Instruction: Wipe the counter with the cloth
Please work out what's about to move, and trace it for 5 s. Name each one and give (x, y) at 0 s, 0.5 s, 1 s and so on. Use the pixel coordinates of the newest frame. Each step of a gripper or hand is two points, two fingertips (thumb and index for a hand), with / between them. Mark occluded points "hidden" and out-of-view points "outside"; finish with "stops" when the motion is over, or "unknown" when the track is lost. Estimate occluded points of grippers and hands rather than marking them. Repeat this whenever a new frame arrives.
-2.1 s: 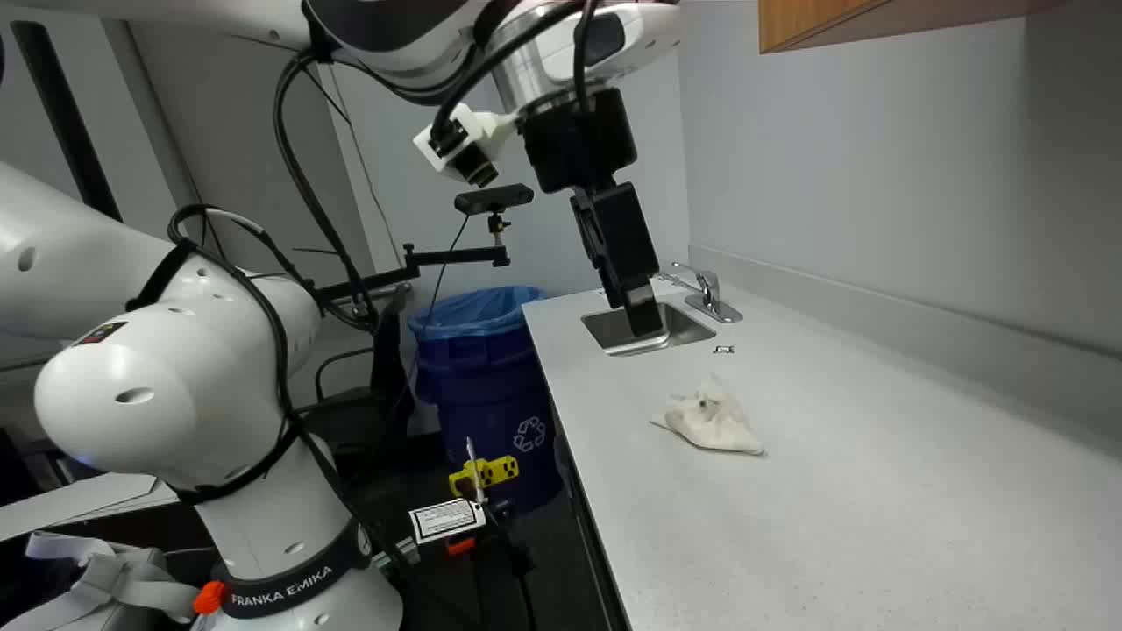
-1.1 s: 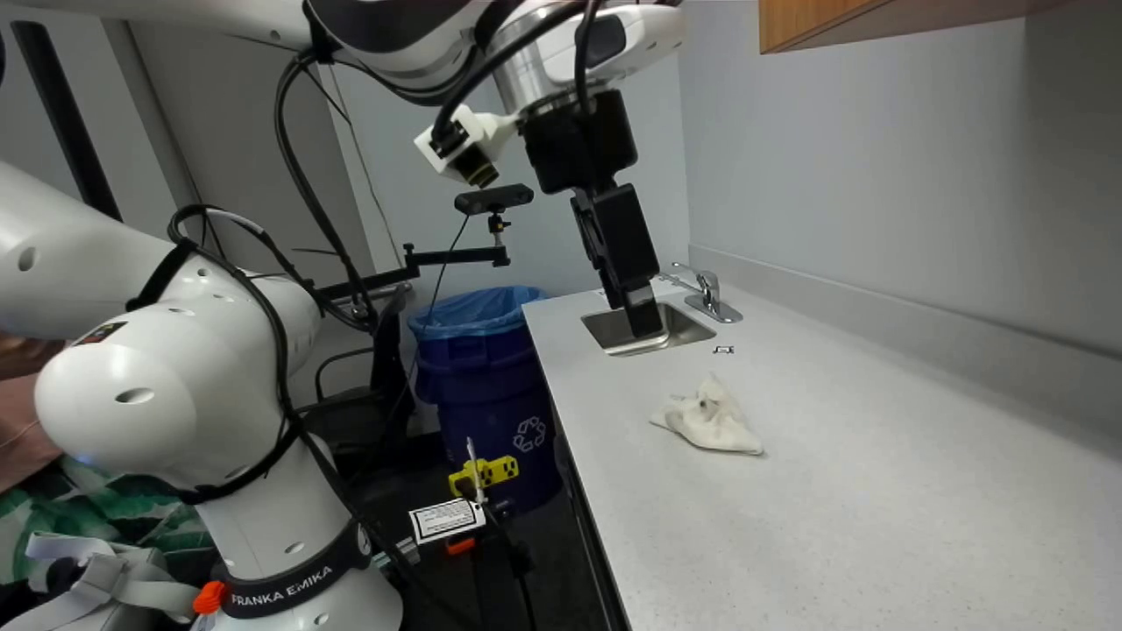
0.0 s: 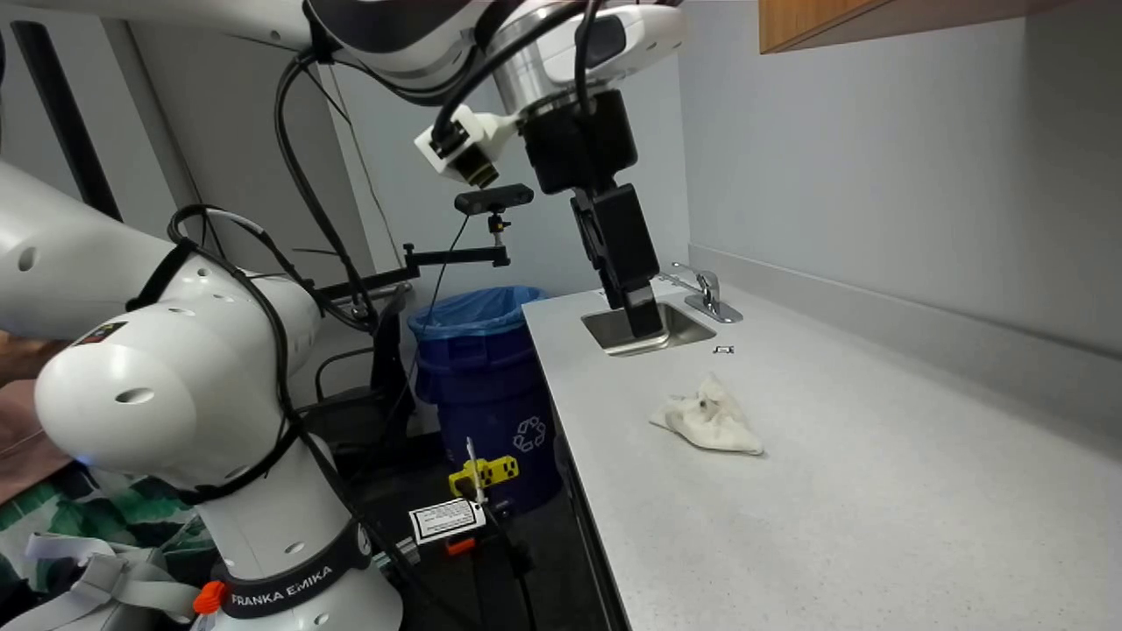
gripper: (649, 331)/(624, 307) (659, 315)/(629, 296) (671, 302)/(639, 288) (668, 306)/(636, 292) (665, 319)/(632, 308) (682, 356)/(646, 339) (687, 364)/(650, 347) (689, 379)/(653, 359) (689, 390)/(653, 371) (706, 411)/(665, 394) (705, 424)/(668, 408)

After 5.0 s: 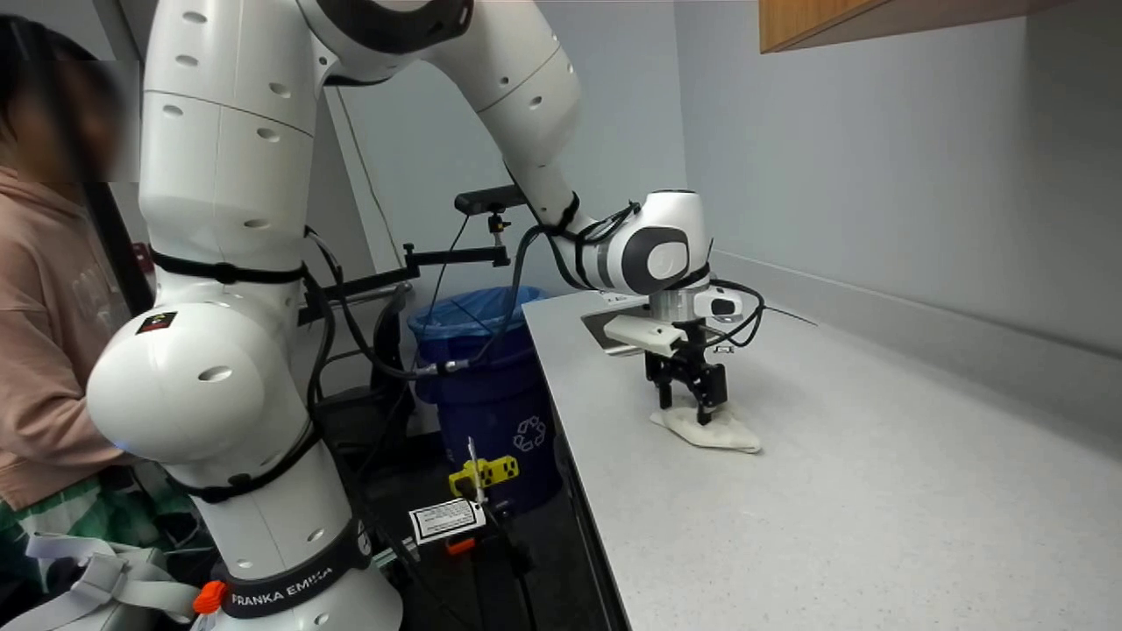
white cloth: (707, 422) (707, 421) (711, 421) (718, 425) (729, 444) (740, 464) (748, 476) stops
human hand: outside outside outside (122, 408)/(139, 427) (116, 422)/(132, 442) (110, 436)/(126, 457) (107, 443)/(123, 464) (127, 446)/(143, 466) (121, 431)/(137, 451) (102, 407)/(119, 426) outside
gripper: (705, 424)/(668, 408) (708, 425)/(694, 419) (710, 424)/(706, 421) (715, 408)/(711, 405) (739, 420)/(734, 417) (765, 437)/(760, 434) (748, 460)/(736, 448) (735, 453)/(708, 423) (734, 441)/(707, 405) stops

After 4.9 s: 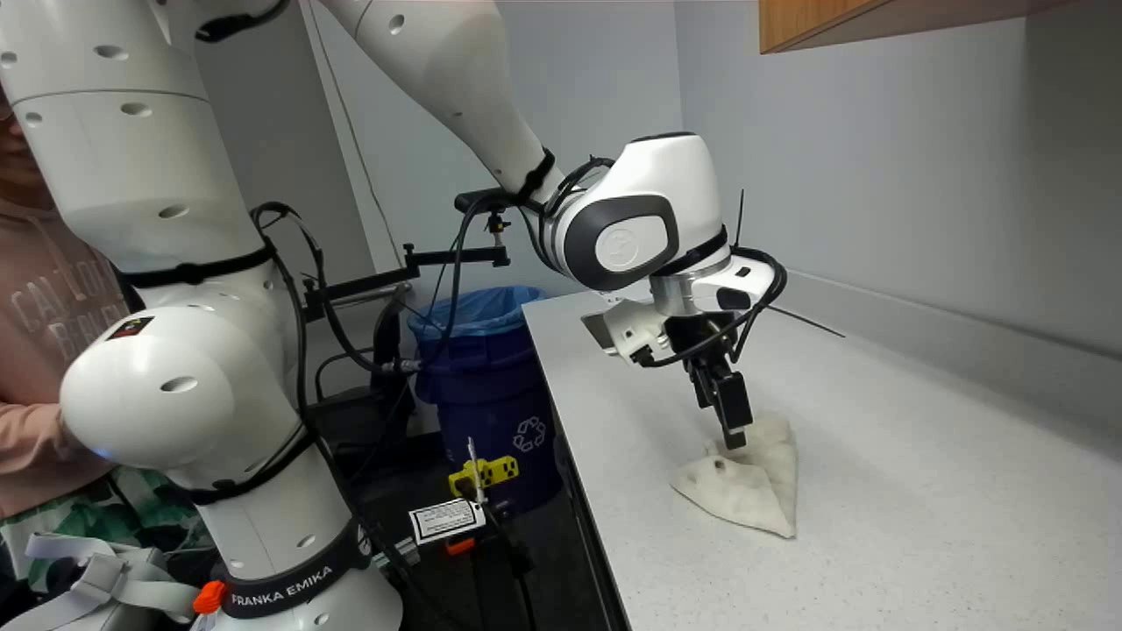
white cloth: (745, 478) (745, 478) (745, 476) (740, 466) (729, 453) (769, 481) (820, 529) (789, 500) (735, 452) (752, 468) (802, 513)
gripper: (736, 444)/(709, 407) (742, 469)/(719, 433) (746, 485)/(737, 471) (741, 475)/(740, 473) (723, 456)/(722, 454) (776, 486)/(775, 485) (822, 537)/(821, 535) (795, 512)/(794, 510) (733, 455)/(732, 454) (747, 464)/(746, 463) (806, 522)/(805, 520)

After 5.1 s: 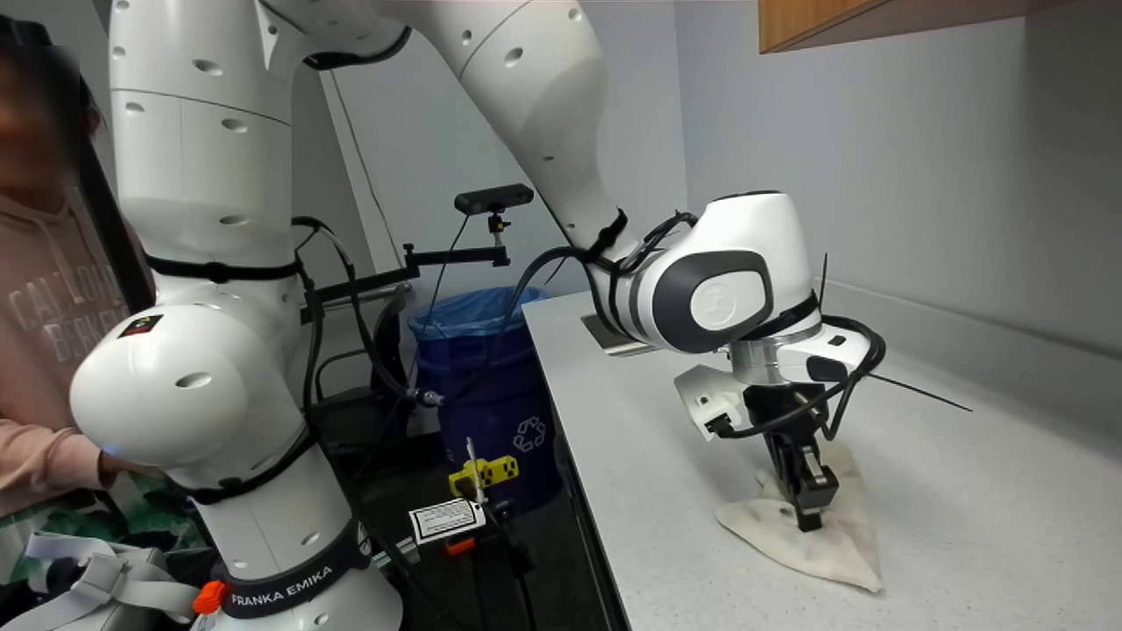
white cloth: (808, 519) (773, 484) (735, 456) (748, 470) (800, 517) (766, 491) (716, 463) (717, 471) (735, 484) (729, 473) (731, 473)
human hand: (165, 450)/(181, 471) outside outside (158, 454)/(172, 477) (161, 454)/(175, 477) outside outside outside outside outside (124, 315)/(144, 335)
gripper: (810, 527)/(809, 525) (786, 502)/(785, 500) (726, 455)/(725, 454) (754, 476)/(752, 475) (807, 531)/(806, 529) (767, 494)/(766, 493) (707, 461)/(706, 460) (723, 477)/(722, 476) (741, 486)/(740, 484) (734, 474)/(723, 464) (743, 458)/(714, 432)

